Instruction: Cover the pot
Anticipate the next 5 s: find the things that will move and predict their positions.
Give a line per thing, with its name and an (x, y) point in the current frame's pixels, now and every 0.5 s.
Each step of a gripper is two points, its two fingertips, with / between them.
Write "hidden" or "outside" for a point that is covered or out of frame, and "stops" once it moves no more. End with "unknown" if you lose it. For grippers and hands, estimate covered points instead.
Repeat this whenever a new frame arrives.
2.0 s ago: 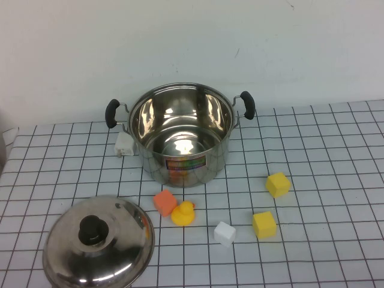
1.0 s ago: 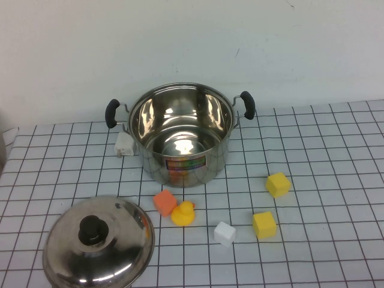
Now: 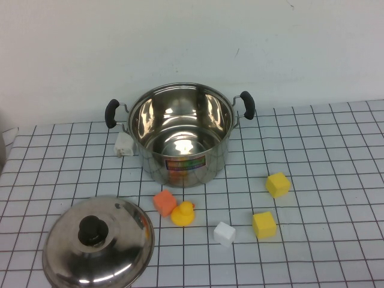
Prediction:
robot's left gripper: outside outside outside (13, 173)/(13, 173) (54, 197)/(54, 197) (69, 229)/(99, 232) (75, 233)/(106, 235) (79, 227)/(109, 228) (81, 216)/(111, 216) (83, 211)/(108, 211) (86, 207)/(109, 207)

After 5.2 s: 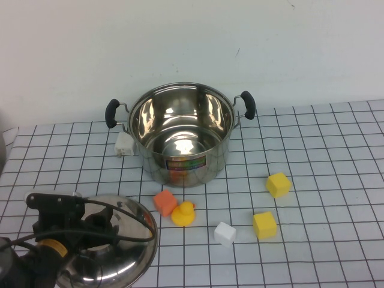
steel pot lid with black knob: (103, 242) (103, 242) (101, 242) (87, 234) (78, 201) (108, 141) (149, 96) (164, 101) (180, 106) (183, 111) (182, 114)
robot's left gripper: (87, 203)/(110, 204) (85, 207)/(110, 207) (94, 210)/(110, 211) (63, 215)/(80, 213) (47, 164)/(66, 160) (78, 74)/(95, 69) (156, 51)/(172, 51) (182, 58)/(197, 56) (184, 71)/(198, 70) (187, 77)/(202, 76) (186, 82)/(201, 81)

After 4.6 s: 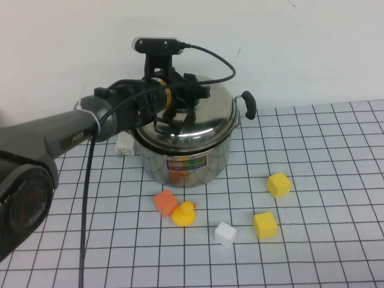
robot's left gripper: (188, 78)/(203, 78) (185, 83)/(200, 82) (184, 84)/(199, 82) (179, 85)/(194, 83) (184, 86)/(200, 86) (183, 87)/(206, 86) (154, 47)/(180, 43) (101, 25)/(102, 25) (52, 52)/(52, 52) outside outside

